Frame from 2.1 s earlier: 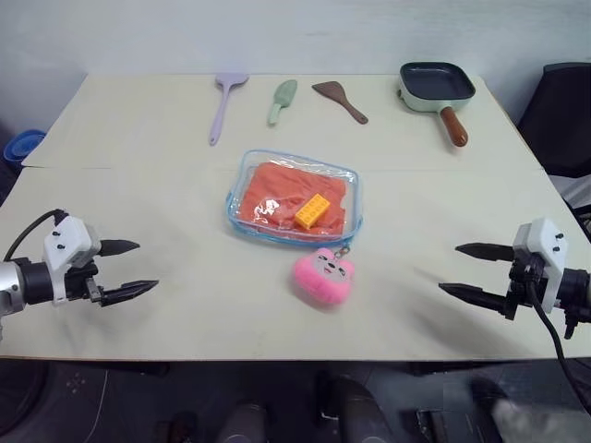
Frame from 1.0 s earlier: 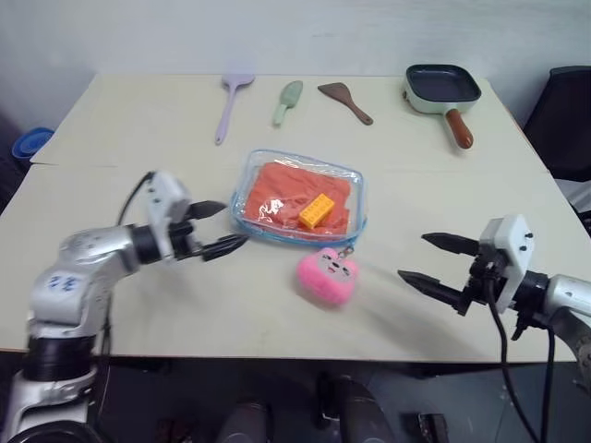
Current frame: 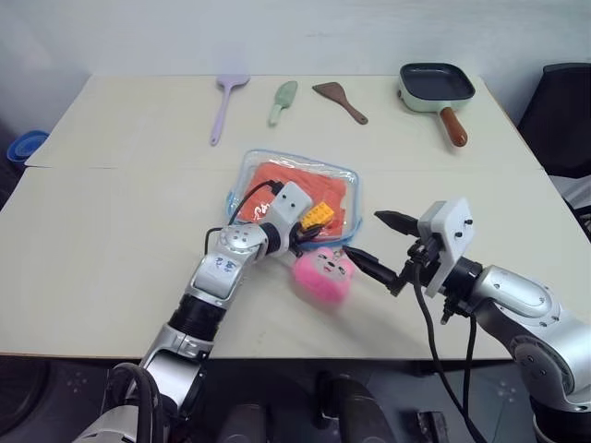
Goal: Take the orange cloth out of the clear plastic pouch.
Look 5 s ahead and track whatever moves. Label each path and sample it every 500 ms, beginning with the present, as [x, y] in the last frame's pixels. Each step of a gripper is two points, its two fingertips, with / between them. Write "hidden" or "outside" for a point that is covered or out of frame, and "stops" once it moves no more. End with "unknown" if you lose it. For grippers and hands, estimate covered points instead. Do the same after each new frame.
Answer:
yellow toy brick: [317, 217] [182, 204] [105, 248] [116, 249] hidden hidden hidden [112, 249] stops
clear plastic pouch with blue trim: [295, 198] [293, 199] [300, 198] [301, 200] [299, 207] [297, 215] stops
orange cloth: [293, 200] [290, 200] [297, 200] [298, 202] [296, 208] [294, 215] stops
pink plush keychain: [323, 276] [321, 275] [327, 276] [328, 277] [329, 285] [330, 292] [331, 295] [331, 295] [329, 294] stops
left gripper: [308, 209]/[324, 226] [177, 198]/[196, 210] [111, 234]/[138, 248] [172, 200]/[196, 236] [203, 221]/[218, 244] [235, 243]/[239, 252] [267, 253]/[264, 263] [316, 257]/[305, 280] [329, 282]/[317, 297] [324, 289]/[318, 298] [321, 290]/[317, 298]
right gripper: [374, 213]/[343, 247] [342, 238]/[326, 283] [334, 240]/[325, 286] [341, 241]/[330, 286] [350, 243]/[335, 288] [358, 245]/[340, 289] [364, 242]/[349, 287] [373, 233]/[367, 279] [363, 229]/[361, 261] [351, 233]/[353, 250] [348, 239]/[350, 244]

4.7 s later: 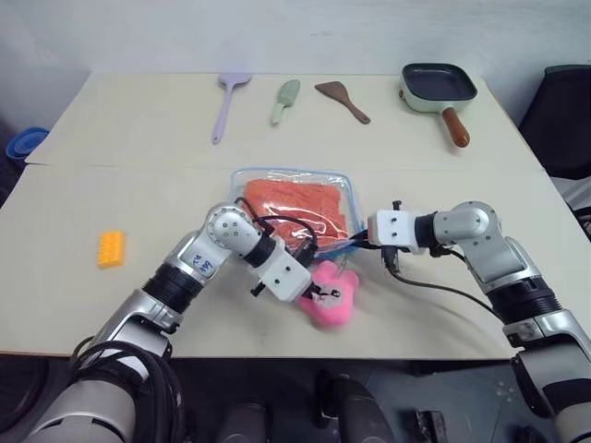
clear plastic pouch with blue trim: [295, 215] [295, 214] [297, 214] [297, 213] [299, 209] [304, 206] [307, 213] [306, 217] [309, 218] [311, 217] [314, 217]
orange cloth: [295, 217] [295, 216] [296, 216] [296, 215] [297, 209] [301, 206] [304, 214] [303, 217] [306, 219] [308, 218] [311, 218]
pink plush keychain: [328, 293] [327, 293] [329, 293] [328, 291] [296, 281] [227, 270] [189, 266] [191, 262] [196, 262] [198, 263] [206, 263]
left gripper: [322, 291]/[318, 298] [320, 290]/[316, 297] [323, 289]/[319, 296] [323, 288]/[318, 295] [290, 278]/[285, 287] [220, 270]/[215, 279] [181, 264]/[179, 274] [174, 244]/[178, 260] [202, 217]/[207, 239] [247, 227]/[246, 244] [271, 232]/[269, 244]
right gripper: [348, 238]/[350, 244] [348, 240]/[350, 245] [352, 228]/[355, 250] [358, 231]/[361, 240] [362, 229]/[364, 233] [369, 230]/[370, 234] [373, 235]/[374, 245] [373, 231]/[368, 265] [362, 229]/[349, 277] [357, 237]/[340, 282] [350, 240]/[335, 279]

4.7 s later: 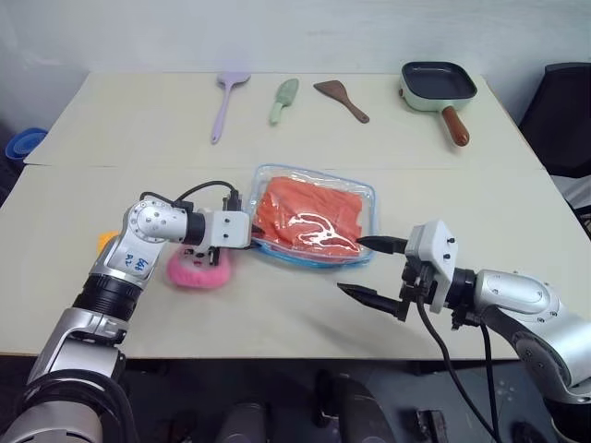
clear plastic pouch with blue trim: [311, 217] [315, 217] [320, 218] [323, 218] [324, 218] [324, 219] [324, 218] [322, 217] [324, 215] [344, 214] [366, 212]
orange cloth: [308, 218] [313, 219] [318, 220] [321, 221] [321, 221] [321, 221] [320, 220] [319, 219] [322, 219] [344, 240] [346, 257]
pink plush keychain: [199, 264] [211, 262] [223, 260] [231, 258] [232, 258] [230, 258] [229, 258] [229, 258] [232, 258] [232, 258] [258, 251]
left gripper: [265, 232]/[261, 246] [275, 232]/[274, 242] [285, 232]/[287, 239] [291, 232]/[295, 238] [294, 234]/[298, 239] [296, 235]/[301, 241] [298, 234]/[303, 240] [297, 232]/[301, 237] [299, 232]/[303, 237] [289, 224]/[293, 230] [311, 225]/[314, 231]
right gripper: [356, 240]/[336, 284] [346, 240]/[334, 275] [336, 240]/[331, 267] [328, 240]/[327, 261] [318, 242]/[315, 260] [306, 242]/[302, 260] [303, 238]/[296, 254] [295, 239]/[292, 247] [299, 243]/[297, 248] [343, 268]/[344, 272] [347, 285]/[349, 290]

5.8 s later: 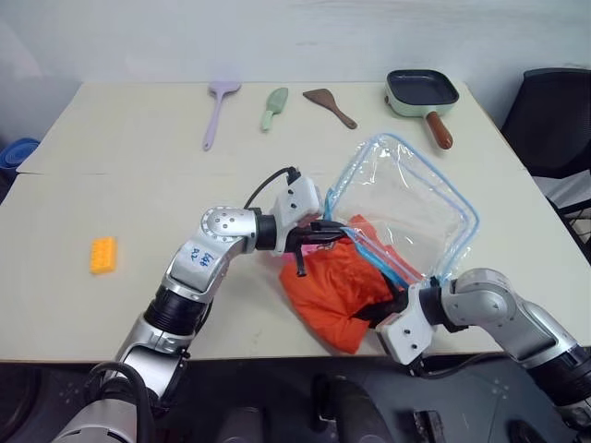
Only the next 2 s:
yellow toy brick: [103, 255] [113, 249] stops
clear plastic pouch with blue trim: [402, 209] [358, 206] [338, 211] [342, 220] [339, 226]
orange cloth: [347, 283] [369, 297] [438, 259] [470, 231] [464, 234]
pink plush keychain: [299, 242] [283, 240] [285, 252] [290, 263] [292, 265]
left gripper: [345, 226]/[348, 234] [304, 202]/[307, 207] [283, 220]/[286, 226] [288, 241]/[290, 249] [290, 244]/[295, 258]
right gripper: [355, 313]/[356, 317] [379, 325]/[380, 330] [436, 273]/[436, 278] [453, 241]/[451, 246] [451, 246]/[437, 269]

